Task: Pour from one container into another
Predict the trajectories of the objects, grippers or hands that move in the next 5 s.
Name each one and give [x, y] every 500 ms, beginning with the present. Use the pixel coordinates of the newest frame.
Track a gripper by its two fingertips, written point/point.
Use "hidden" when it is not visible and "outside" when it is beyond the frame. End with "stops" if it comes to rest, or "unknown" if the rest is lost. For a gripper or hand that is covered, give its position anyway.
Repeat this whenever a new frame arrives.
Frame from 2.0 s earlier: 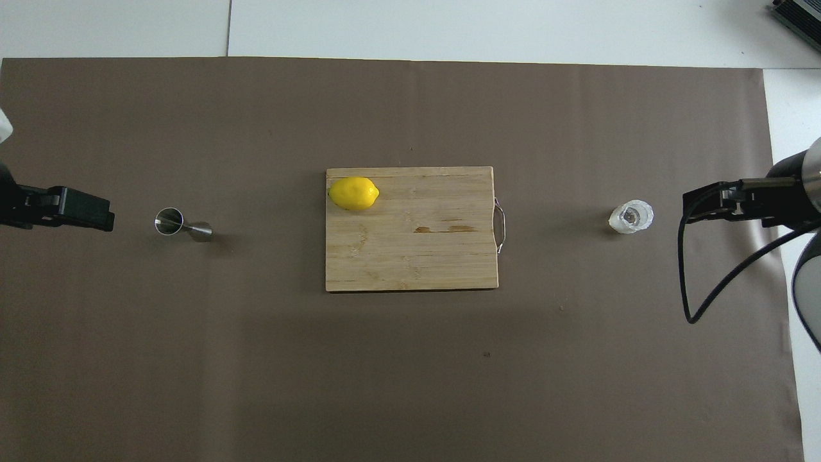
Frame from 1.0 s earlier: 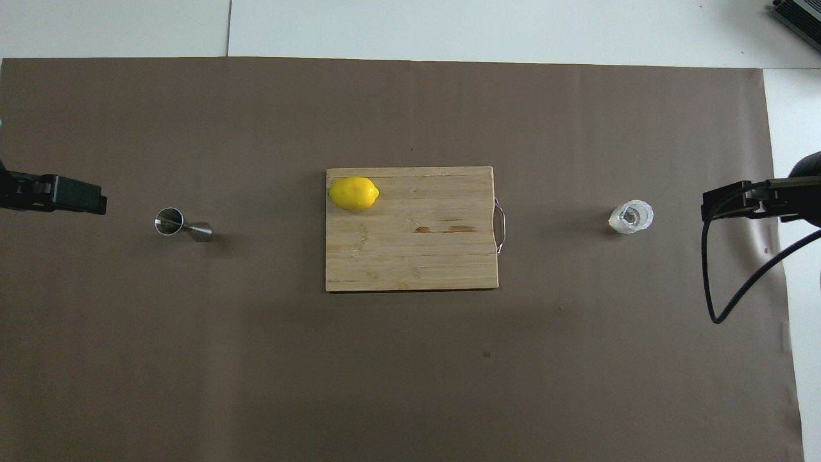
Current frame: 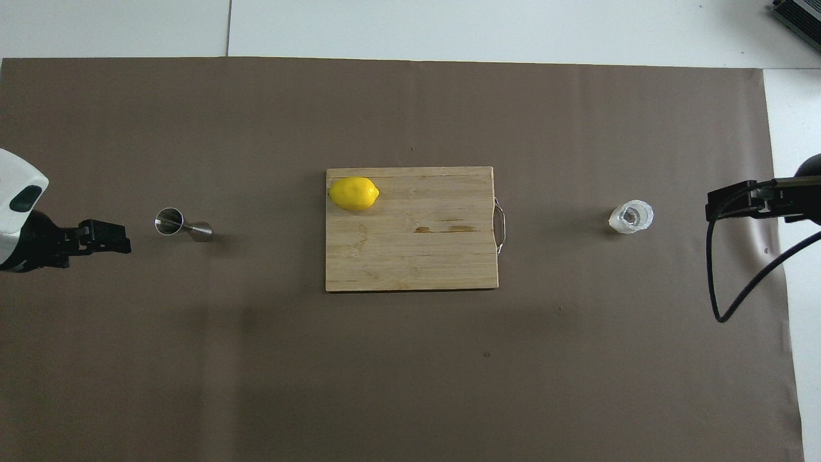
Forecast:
steel jigger: [180, 225] [180, 225] [180, 225] [180, 225] [180, 225] [180, 225] [180, 225] [181, 225] [185, 223] [205, 216] [270, 211]
robot's left gripper: [123, 246]/[65, 261] [148, 230]/[121, 281] [136, 198]/[148, 250] [133, 206]/[162, 242] [140, 207]/[172, 239] [148, 206]/[180, 238] [152, 207]/[184, 239] [160, 212]/[183, 235] [165, 215]/[182, 231] [178, 201]/[192, 220] [261, 194]/[272, 217]

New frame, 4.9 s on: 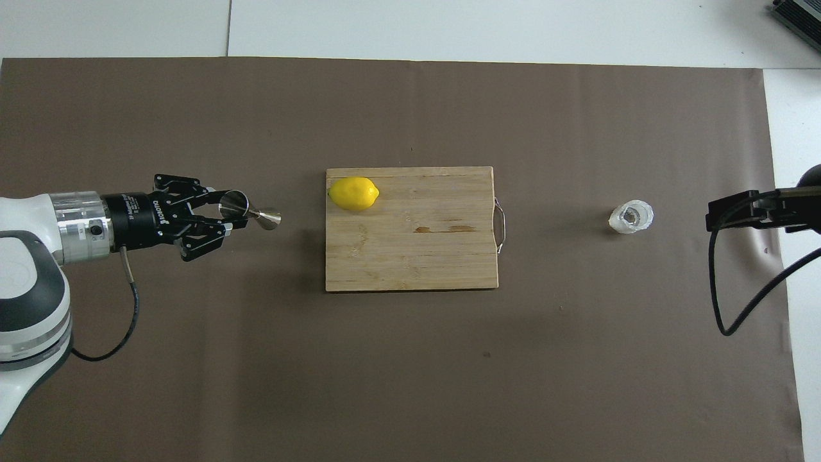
steel jigger: [246, 210] [345, 212] [423, 230] [441, 232] [449, 232] stops
robot's left gripper: [235, 195]/[246, 217] [336, 196]/[349, 220] [414, 217]/[433, 239] [433, 221]/[453, 240] [439, 222]/[459, 240] [441, 223]/[463, 244] [437, 211]/[476, 246] [429, 190]/[461, 236] [401, 186]/[409, 245] [311, 141]/[293, 203] [216, 123]/[164, 154]

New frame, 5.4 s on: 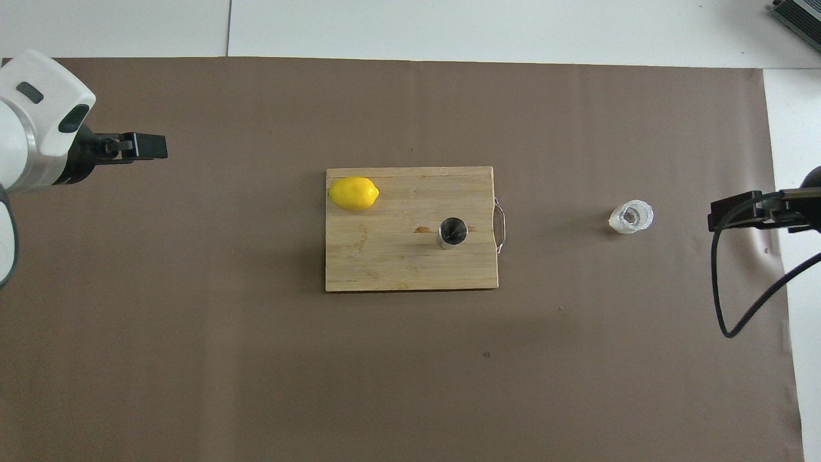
small clear glass: [631, 217] [631, 217] [631, 217] [631, 217] [631, 217] [631, 217] [631, 217] [629, 219] [627, 221] [619, 216] [590, 210]
robot's left gripper: [157, 151]/[92, 156] [133, 210]/[60, 209] [94, 211]/[18, 218] stops
robot's right gripper: [791, 223]/[716, 222] [818, 256]/[739, 254] [788, 235]/[716, 234] [733, 219]/[679, 244] [694, 198]/[675, 242] [651, 197]/[653, 242] [631, 201]/[638, 245] [625, 207]/[629, 242] [622, 210]/[624, 233] [615, 210]/[615, 233] [600, 193]/[598, 218]

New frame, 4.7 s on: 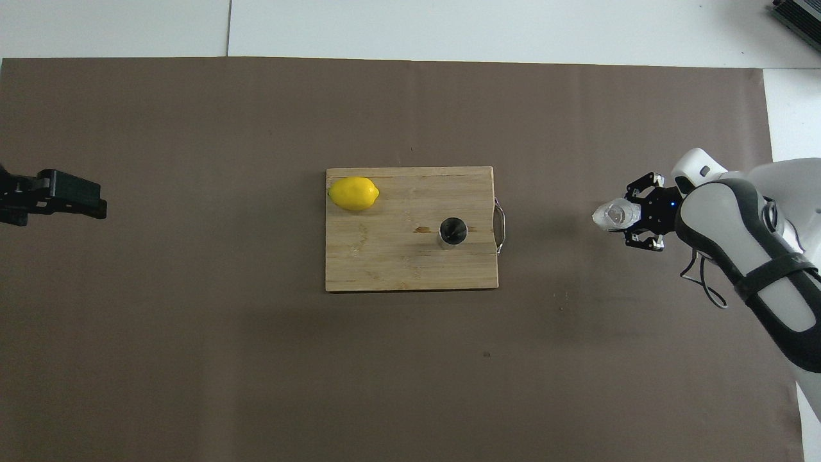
small clear glass: [616, 214] [578, 208] [537, 208] [499, 218] hidden hidden [490, 213] stops
robot's right gripper: [611, 205]/[611, 228] [590, 194]/[588, 220] [538, 198]/[534, 225] [514, 204]/[513, 232] [502, 206]/[504, 234] [494, 201]/[501, 228] [490, 197]/[499, 224] stops

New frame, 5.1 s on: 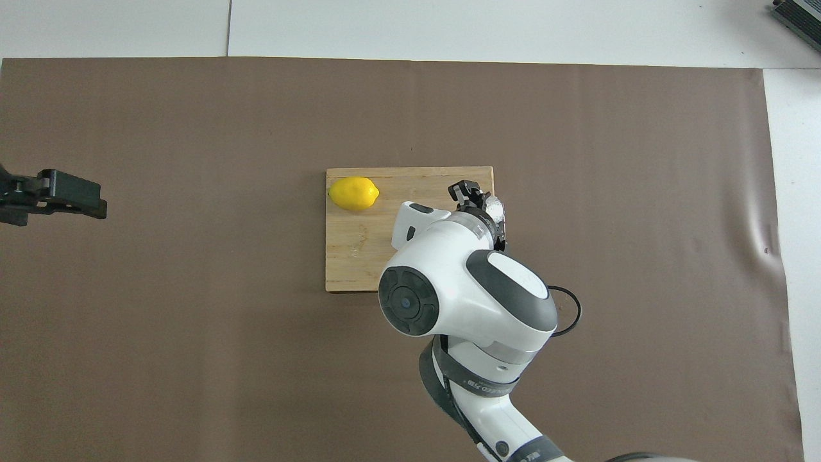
small clear glass: [488, 212] [488, 212] [489, 212] [488, 212] [487, 212] [487, 216] [494, 219] hidden [575, 230] [625, 242] [664, 256]
robot's right gripper: [485, 196]/[497, 220] [485, 195]/[497, 220] [487, 195]/[500, 220] [485, 194]/[497, 219] [484, 194]/[495, 220] [485, 199]/[492, 226] [501, 209]/[503, 237] [529, 215]/[531, 242] [576, 221]/[580, 246] [622, 229]/[628, 253] [664, 246]/[670, 269]

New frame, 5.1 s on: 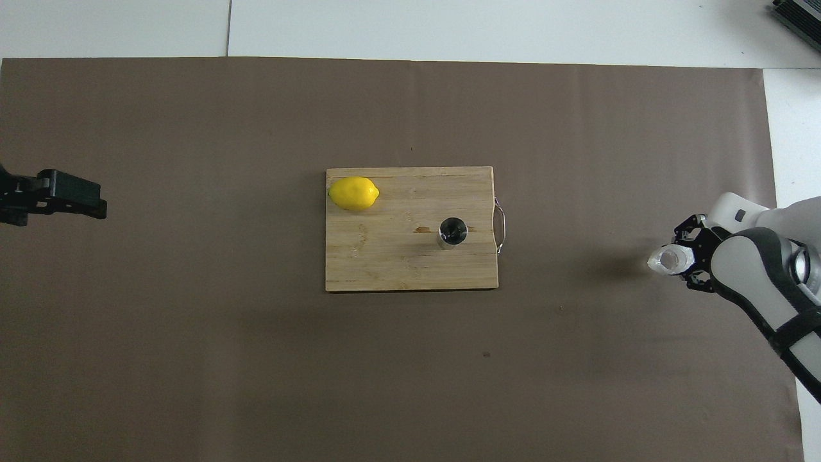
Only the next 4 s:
robot's right gripper: [666, 248]/[672, 271] [673, 244]/[683, 288] [704, 247]/[706, 297] [674, 232]/[659, 286] [706, 173]/[659, 224] [731, 204]/[659, 218] [737, 231]/[662, 231] [759, 235]/[685, 231] [761, 231]/[687, 227]

